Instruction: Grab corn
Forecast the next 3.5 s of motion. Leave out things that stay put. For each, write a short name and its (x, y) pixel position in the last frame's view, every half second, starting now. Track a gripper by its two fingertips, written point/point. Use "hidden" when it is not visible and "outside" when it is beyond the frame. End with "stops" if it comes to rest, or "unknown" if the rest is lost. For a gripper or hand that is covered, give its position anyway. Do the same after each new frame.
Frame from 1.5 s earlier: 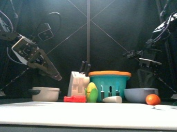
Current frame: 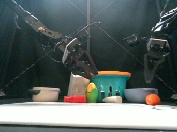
left gripper: (96, 74)/(91, 79) (94, 80)/(90, 84) (92, 86)/(89, 88) (90, 92)/(87, 93) (89, 96)/(87, 96) (88, 97)/(87, 96) (89, 98)/(88, 96) (93, 96)/(91, 95)
right gripper: (149, 82)/(147, 82) (148, 84)/(147, 83) (148, 85)/(147, 84) (148, 86)/(147, 85) stops

